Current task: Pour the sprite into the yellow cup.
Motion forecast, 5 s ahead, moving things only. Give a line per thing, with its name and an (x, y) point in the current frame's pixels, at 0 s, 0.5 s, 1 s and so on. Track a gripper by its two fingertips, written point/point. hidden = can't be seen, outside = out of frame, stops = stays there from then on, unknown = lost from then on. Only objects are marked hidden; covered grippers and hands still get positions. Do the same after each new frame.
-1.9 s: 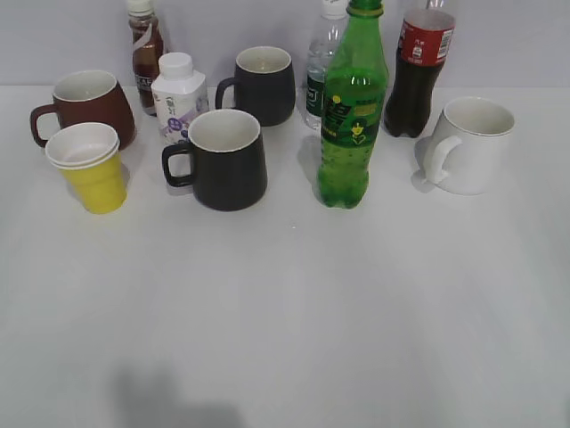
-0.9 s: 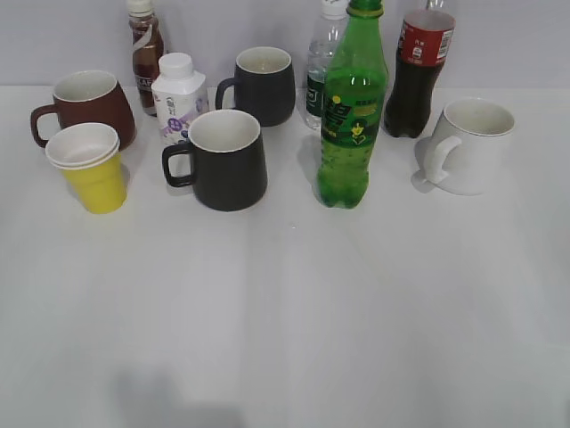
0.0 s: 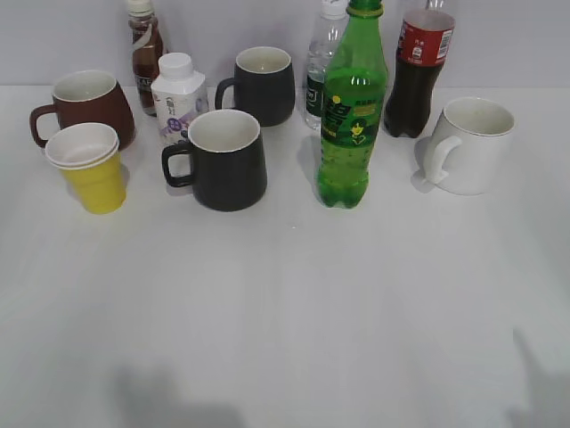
yellow paper cup: (88, 167) (88, 167) (88, 167) (90, 163) (90, 162) (92, 161) (91, 162) (98, 176) (125, 203) (170, 205) (220, 189)
green Sprite bottle: (353, 107) (353, 107) (353, 107) (353, 107) (353, 107) (353, 107) (353, 107) (353, 107) (351, 103) (346, 83) (335, 71)
robot's left gripper: outside outside outside/(1, 147) (44, 165)/(94, 173) (74, 183)/(121, 192) (96, 158)/(138, 165) (97, 169)/(127, 175) (100, 181)/(130, 193) (160, 207)/(181, 232) (199, 212)/(217, 240) (246, 180)/(264, 205)
robot's right gripper: outside outside/(515, 27) (479, 145)/(528, 128) (442, 144)/(487, 130) (441, 143)/(486, 129) (435, 142)/(479, 129) (358, 160)/(406, 141) (323, 164)/(367, 146) (308, 145)/(344, 130) (317, 139)/(342, 126) (319, 104)/(340, 74)

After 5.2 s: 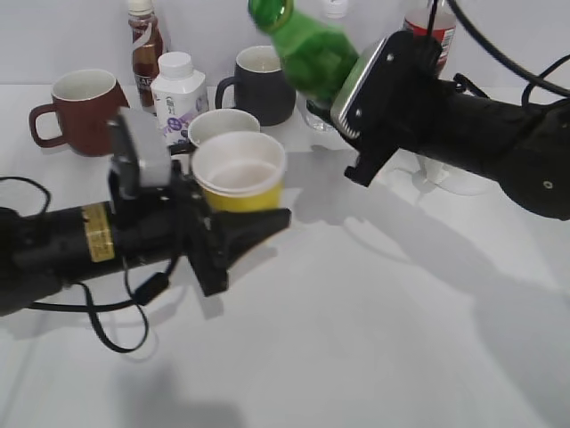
yellow paper cup: (240, 185) (245, 187) (249, 190) (250, 196) (251, 202) (253, 207) (254, 210) (254, 211) (254, 212) (254, 214) (247, 204)
green Sprite bottle: (330, 71) (334, 90) (337, 104) (338, 107) (340, 111) (341, 113) (343, 113) (343, 114) (343, 115) (343, 115) (341, 110)
robot's left gripper: (271, 189)/(289, 217) (277, 195)/(295, 222) (275, 192)/(293, 218) (276, 197)/(294, 224) (276, 201)/(294, 229) (276, 210)/(293, 239) (277, 213)/(293, 242) stops
robot's right gripper: (324, 112)/(342, 79) (346, 110)/(358, 75) (349, 111)/(354, 74) (350, 109)/(352, 73) (350, 105)/(351, 69) (352, 103)/(352, 67) (354, 101)/(354, 66) stops

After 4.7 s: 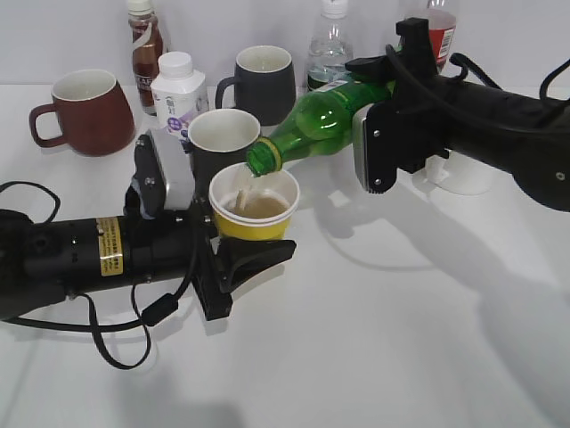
yellow paper cup: (254, 214) (243, 198) (233, 183) (193, 154) (138, 122) (114, 131) (116, 156) (114, 163) stops
green Sprite bottle: (343, 115) (340, 106) (338, 98) (341, 87) (349, 76) (354, 73) (354, 73) (354, 75) (348, 87) (344, 98) (343, 103)
robot's left gripper: (277, 217)/(292, 246) (276, 217)/(292, 247) (267, 198)/(284, 225) (223, 143)/(242, 168) (160, 124)/(183, 144) (128, 138)/(154, 148) (130, 159)/(155, 169) (123, 160)/(159, 174) (103, 187)/(143, 200) (69, 210)/(113, 223) (44, 206)/(86, 212)
robot's right gripper: (355, 100)/(353, 65) (355, 99)/(353, 64) (351, 106)/(356, 70) (322, 113)/(345, 88) (311, 123)/(335, 110) (314, 117)/(338, 105) (314, 116)/(338, 105) (314, 116)/(338, 105) (309, 122)/(333, 109) (301, 141)/(334, 124) (313, 153)/(354, 135)

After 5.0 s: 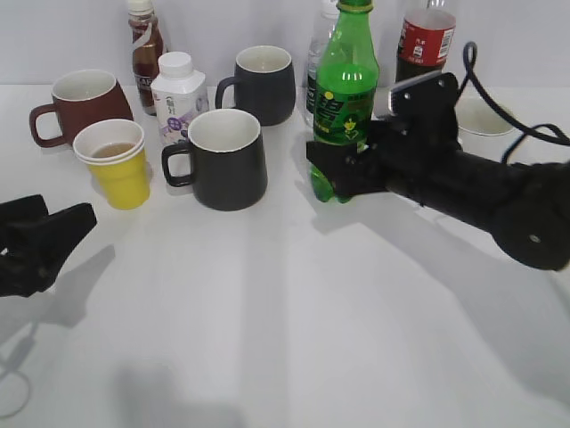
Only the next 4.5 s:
robot's left gripper: (44, 204)/(87, 210) (9, 242)/(57, 238) outside outside outside stops
robot's right gripper: (311, 150)/(352, 132) (343, 212)/(383, 197) (434, 172)/(488, 164) (549, 340)/outside outside stops

